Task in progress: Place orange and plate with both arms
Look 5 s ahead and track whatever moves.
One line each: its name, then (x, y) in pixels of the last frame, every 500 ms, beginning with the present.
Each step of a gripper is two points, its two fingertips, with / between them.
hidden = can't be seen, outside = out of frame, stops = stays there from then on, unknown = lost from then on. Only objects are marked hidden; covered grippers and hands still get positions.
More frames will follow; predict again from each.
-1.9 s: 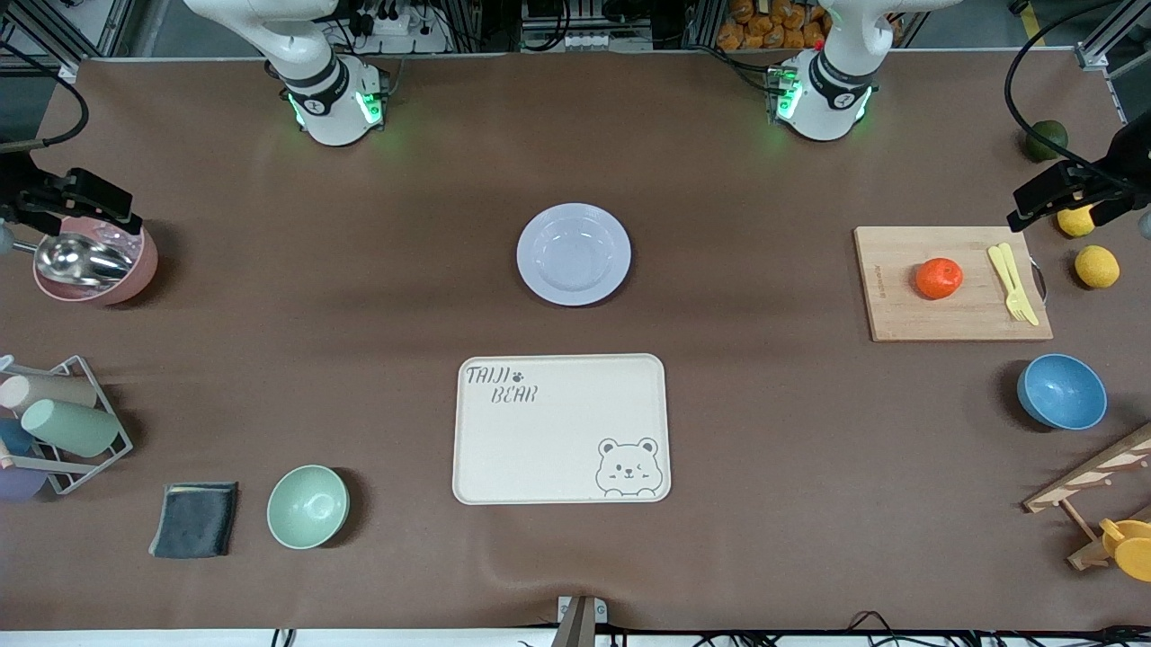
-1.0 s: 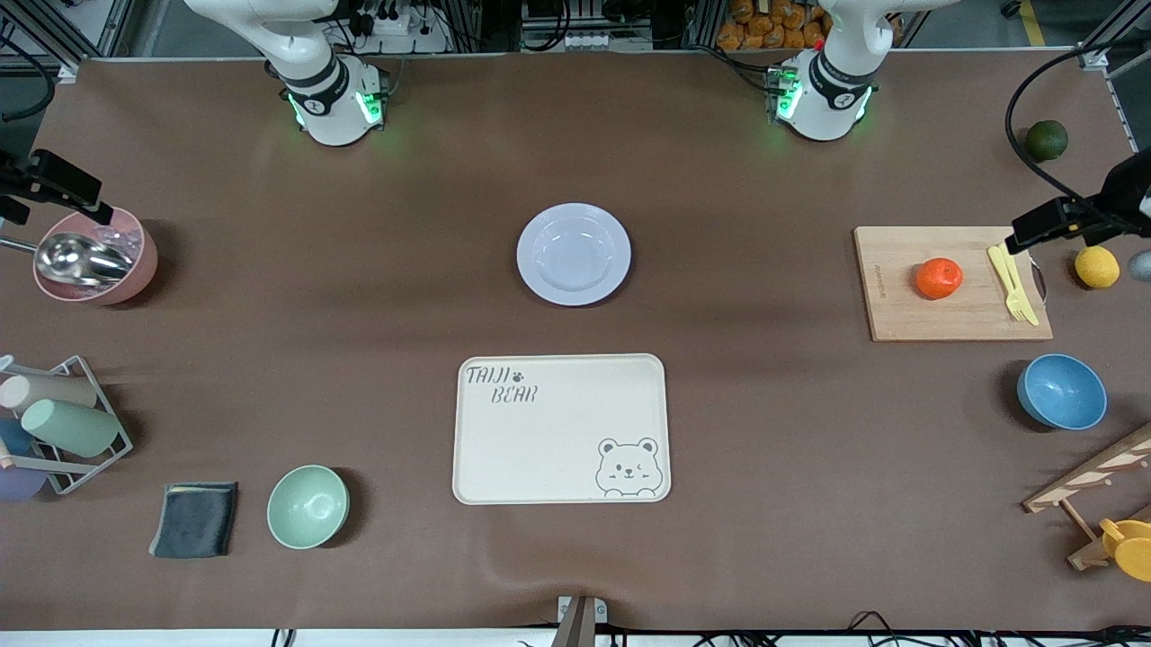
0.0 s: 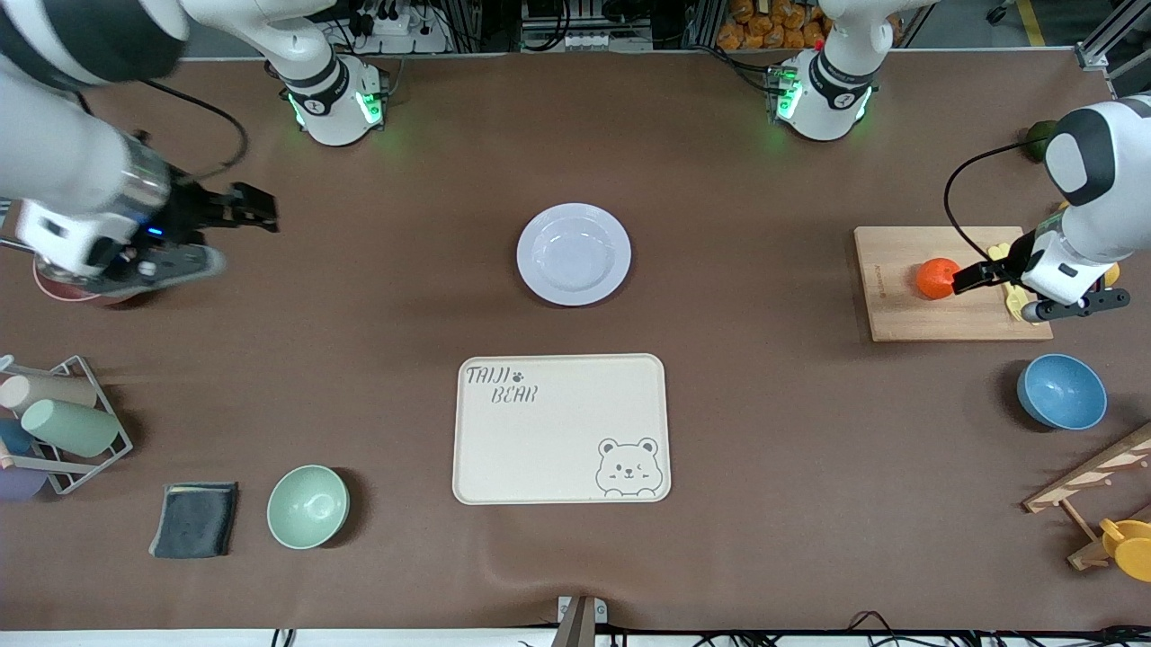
orange: (937, 279) (937, 279) (937, 279) (933, 286) (925, 301) (917, 316) (844, 329) (704, 299) hidden hidden hidden
robot's left gripper: (959, 289)/(1010, 279) (942, 277)/(989, 268) (926, 283)/(970, 275) (923, 285)/(966, 276) (925, 285)/(957, 278) (926, 309)/(959, 304) (833, 339)/(869, 339) (690, 306)/(727, 302) (578, 259)/(611, 248) (555, 251)/(586, 241) (550, 254)/(581, 243)
robot's right gripper: (209, 241)/(275, 225) (277, 255)/(336, 237) (286, 248)/(338, 233) (292, 237)/(343, 223) (297, 229)/(346, 216) (297, 230)/(346, 217) (296, 233)/(346, 220) (289, 271)/(340, 259) (279, 301)/(326, 291) (295, 295)/(337, 283) (328, 281)/(365, 268)

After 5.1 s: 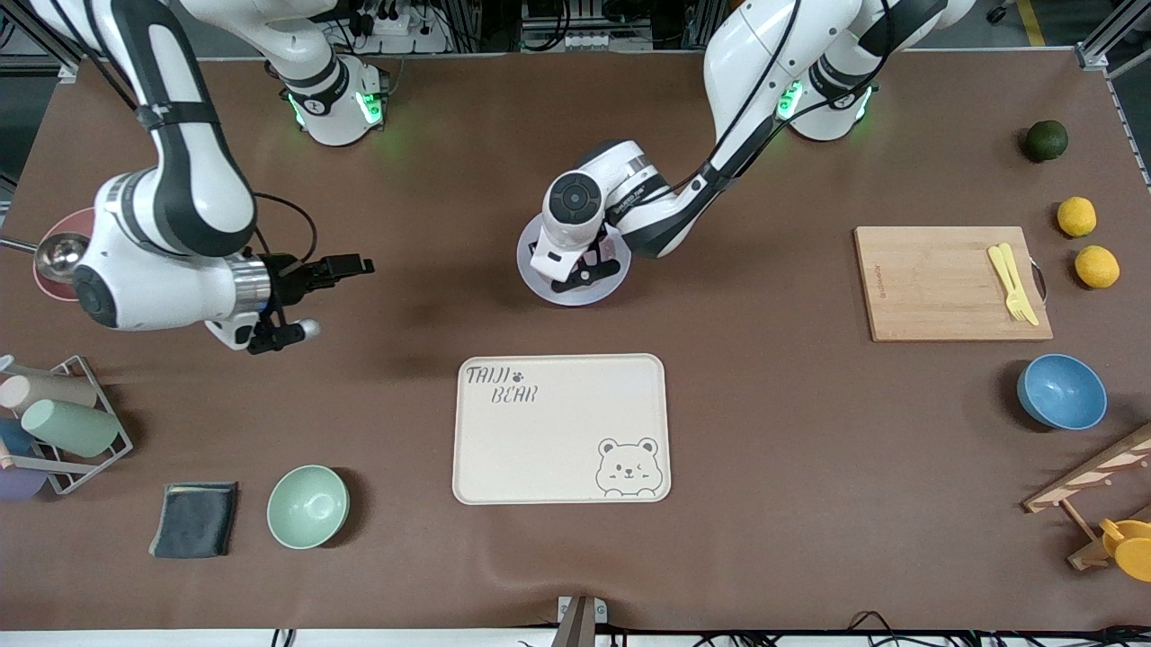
robot's left gripper: (551, 255)/(581, 244) (548, 266)/(590, 250) (626, 283)/(675, 256) (803, 308)/(860, 282) (941, 283)/(1007, 258) (960, 267)/(1030, 248) (966, 251)/(1039, 235) (949, 244)/(1022, 231) (935, 221)/(1009, 210) (919, 218)/(992, 209) (926, 221)/(998, 211)
robot's right gripper: (334, 280)/(371, 266) (393, 267)/(429, 252) (426, 263)/(458, 248) (463, 252)/(495, 236) (493, 246)/(525, 234) (509, 243)/(540, 232) (512, 246)/(541, 237) (530, 242)/(544, 238) (541, 238)/(545, 237) (537, 240)/(539, 239) (540, 251)/(542, 250)

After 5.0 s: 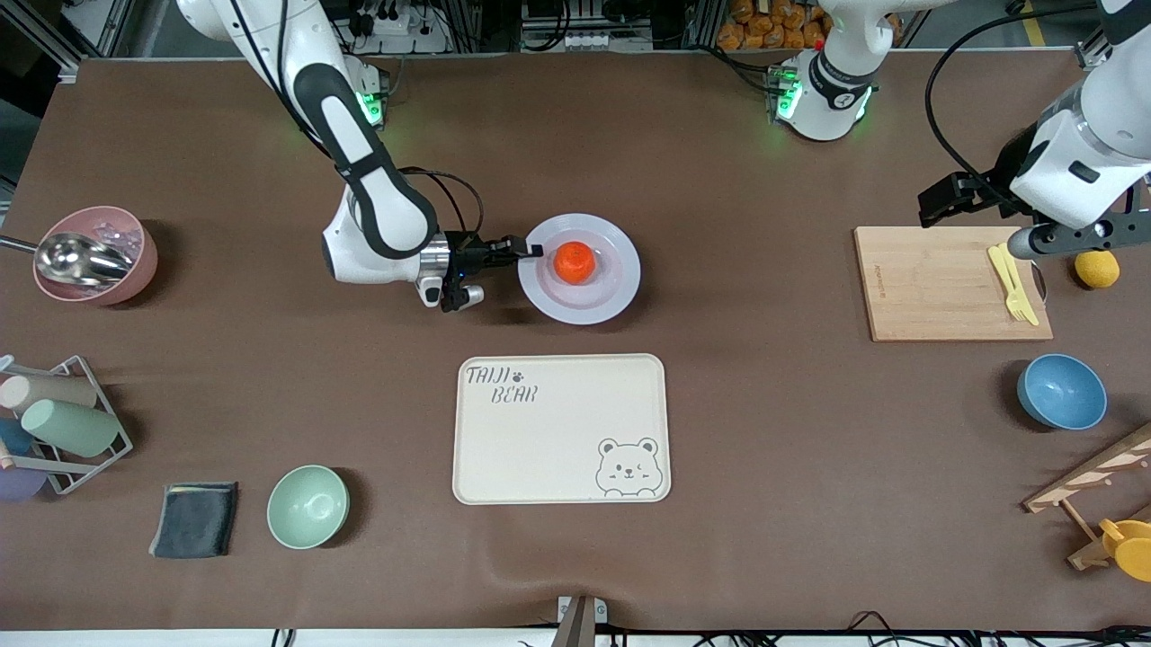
orange: (574, 262) (584, 284) (594, 313) (590, 346) (579, 379) (572, 394) (566, 404) (561, 413) (558, 422) stops
pale lavender plate: (579, 270) (590, 291) (599, 321) (595, 355) (583, 388) (577, 403) (571, 413) (565, 422) (560, 431) stops
robot's left gripper: (926, 221)/(998, 211) (941, 226)/(1012, 213) (955, 233)/(1025, 218) (961, 239)/(1031, 224) (964, 243)/(1034, 228) (961, 247)/(1031, 232) (960, 243)/(1030, 229) (962, 242)/(1032, 229) (956, 258)/(1025, 246) (956, 259)/(1026, 247) (970, 240)/(1043, 229)
robot's right gripper: (540, 250)/(542, 249) (550, 271)/(552, 270) (560, 296)/(563, 295) (555, 341)/(557, 341) (543, 363)/(546, 362) (538, 378)/(541, 377) (535, 386)/(537, 385) (529, 396)/(531, 396) (520, 405)/(528, 404) (501, 408)/(528, 403) (470, 412)/(498, 402)

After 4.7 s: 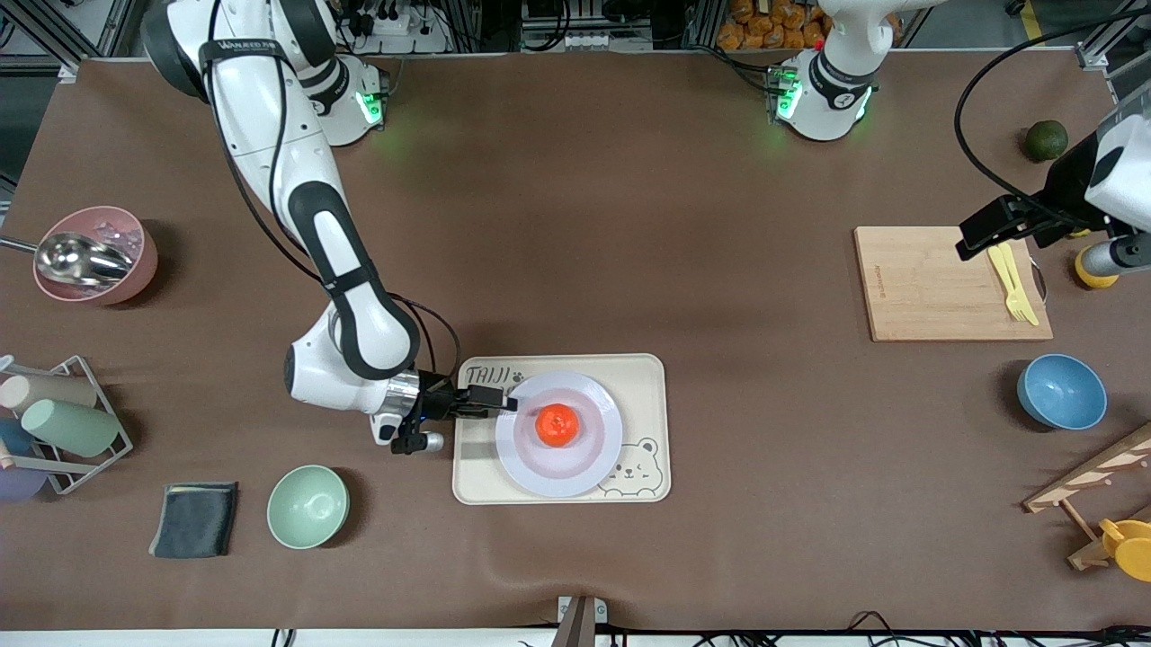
robot's left gripper: (963, 254)/(1034, 241) (974, 239)/(1049, 230) (984, 233)/(1063, 234) (973, 231)/(1050, 233) (972, 226)/(1049, 227) (971, 225)/(1047, 226) (972, 225)/(1048, 225) (973, 224)/(1050, 225) (980, 224)/(1057, 224) (980, 219)/(1057, 219) (988, 219)/(1065, 218)
robot's right gripper: (490, 412)/(517, 406) (454, 403)/(484, 391) (343, 374)/(377, 354) (183, 329)/(231, 304) (101, 271)/(167, 256) (24, 230)/(98, 232) (29, 223)/(105, 229) (34, 223)/(110, 228) stops

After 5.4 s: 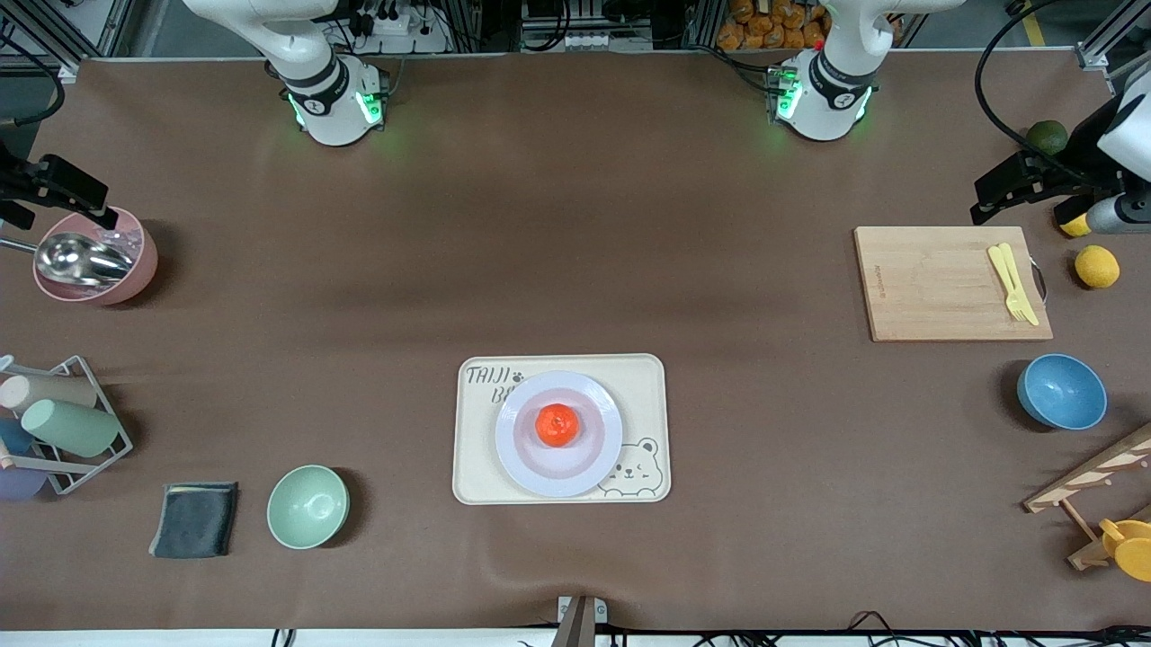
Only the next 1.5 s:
robot's left gripper: (978, 219)/(1054, 218) (991, 220)/(1068, 217) (997, 216)/(1074, 212) (1001, 212)/(1080, 208)

